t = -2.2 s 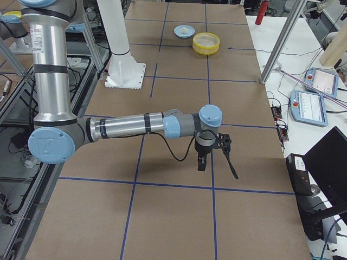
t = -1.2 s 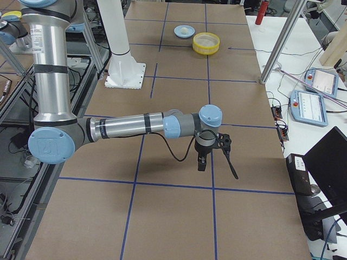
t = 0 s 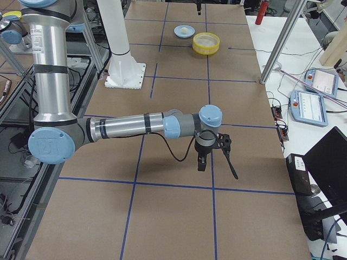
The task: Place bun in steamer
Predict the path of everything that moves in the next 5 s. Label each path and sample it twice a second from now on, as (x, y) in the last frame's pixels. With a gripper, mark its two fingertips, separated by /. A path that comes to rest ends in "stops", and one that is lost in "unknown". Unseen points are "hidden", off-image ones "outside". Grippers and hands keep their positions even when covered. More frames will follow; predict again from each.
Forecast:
robot's left gripper: (199, 14)/(199, 19) (192, 19)/(192, 24) (188, 21)/(187, 26) (187, 25)/(187, 30) (187, 28)/(186, 33) (185, 30)/(184, 35) stops

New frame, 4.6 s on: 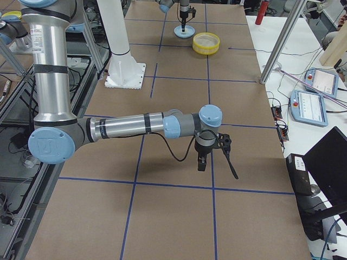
white bun: (184, 30) (183, 29) (183, 24) (192, 20) (202, 24) (207, 33) (207, 38) (206, 41) stops
robot's left gripper: (184, 33)/(183, 34) (183, 31)/(183, 32) (183, 26)/(182, 27) (192, 21)/(192, 23) (203, 24)/(203, 26) (206, 36)/(206, 37) (206, 41)/(206, 43) (206, 42)/(205, 44) (206, 41)/(206, 45) (207, 37)/(206, 43) (207, 24)/(205, 29)

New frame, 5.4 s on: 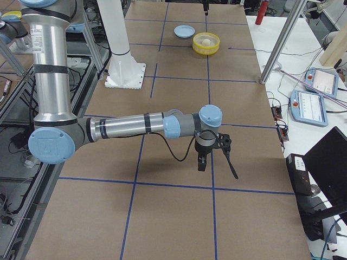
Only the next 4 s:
robot's left gripper: (208, 8)/(207, 13) outside outside outside stops

